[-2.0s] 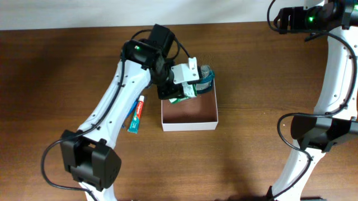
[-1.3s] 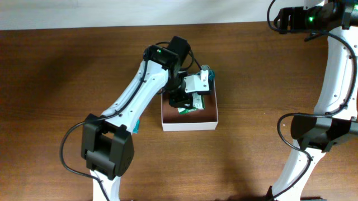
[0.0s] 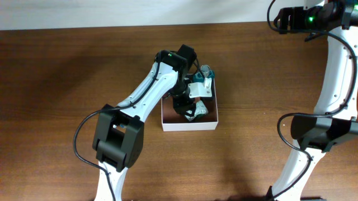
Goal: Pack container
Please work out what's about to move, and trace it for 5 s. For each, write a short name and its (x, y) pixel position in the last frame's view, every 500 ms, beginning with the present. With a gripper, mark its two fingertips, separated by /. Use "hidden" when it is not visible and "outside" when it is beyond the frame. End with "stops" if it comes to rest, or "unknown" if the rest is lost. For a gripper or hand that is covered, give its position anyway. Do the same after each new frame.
robot's left gripper: (192, 104)/(193, 115) (190, 102)/(191, 113) (161, 80)/(166, 91) (133, 82)/(137, 85) (139, 97)/(140, 97) (140, 100)/(142, 101) (132, 106)/(144, 107) (133, 109)/(143, 110) (135, 110)/(141, 110) (135, 107)/(143, 107) (136, 107)/(143, 107)

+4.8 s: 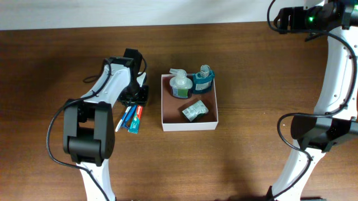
red and teal toothpaste tube: (136, 116) (137, 116) (137, 116) (137, 116) (135, 110) (133, 102) (146, 84) (173, 86) (189, 94) (187, 103) (189, 108)
robot's left gripper: (135, 105)/(144, 106) (137, 107)/(145, 108) (139, 107)/(147, 108) (140, 106)/(147, 107) (143, 108)/(144, 108) (136, 93)/(137, 93) (155, 70)/(156, 71) (185, 80)/(186, 81) (200, 92)/(201, 94) (198, 96)/(198, 98) (195, 106)/(196, 107)

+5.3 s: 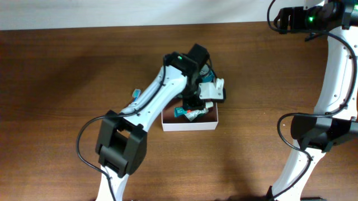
red and teal toothpaste tube: (193, 109) (192, 113) (190, 116) (189, 120) (189, 121) stops
robot's left gripper: (203, 107)/(203, 108) (200, 111)/(200, 113) (198, 115)/(198, 117) (196, 121)/(196, 123) (195, 119)/(195, 125) (198, 98)/(200, 118) (170, 72)/(179, 91) (122, 69)/(138, 82) (107, 72)/(129, 80) (119, 94)/(128, 97) (123, 109)/(130, 110)

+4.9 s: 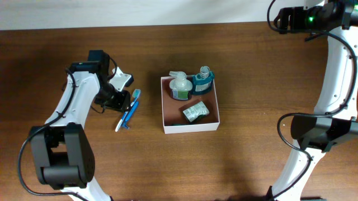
blue razor: (130, 115) (130, 115) (130, 115) (130, 115) (130, 115) (130, 115) (130, 115) (130, 115) (130, 118) (130, 110) (145, 97)
robot's left gripper: (121, 107)/(130, 110) (133, 106)/(134, 106) (134, 105)/(136, 106) (134, 111)/(139, 112) (131, 111)/(137, 113) (130, 108)/(136, 110) (130, 108)/(136, 110) (130, 116)/(136, 117) (132, 117)/(133, 117) (129, 106)/(130, 107) (144, 90)/(145, 91)

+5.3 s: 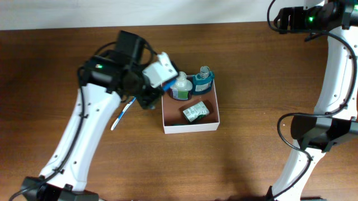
blue razor: (159, 92) (174, 100) (184, 104) (192, 106) (191, 109) (188, 112) (184, 120) stops
robot's left gripper: (162, 92)/(162, 94) (180, 103)/(181, 105) (183, 103)/(184, 104) (192, 107)/(193, 108) (191, 110)/(191, 111) (189, 108)/(190, 111) (188, 104)/(190, 114) (186, 79)/(189, 92) (142, 76)/(148, 87) (120, 83)/(131, 95) (123, 96)/(133, 106)

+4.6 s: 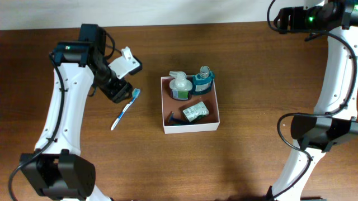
blue and white toothbrush: (126, 109) (126, 109) (126, 109) (126, 109) (126, 109) (125, 109) (124, 110) (118, 84) (128, 70) (150, 81) (169, 93)
robot's left gripper: (119, 86)/(130, 97) (124, 98)/(134, 108) (122, 96)/(133, 104) (123, 106)/(135, 111) (124, 108)/(133, 113) (126, 111)/(126, 112) (125, 116)/(125, 116) (117, 84)/(118, 85) (126, 70)/(126, 71) (165, 90)/(166, 91) (184, 93)/(184, 94)

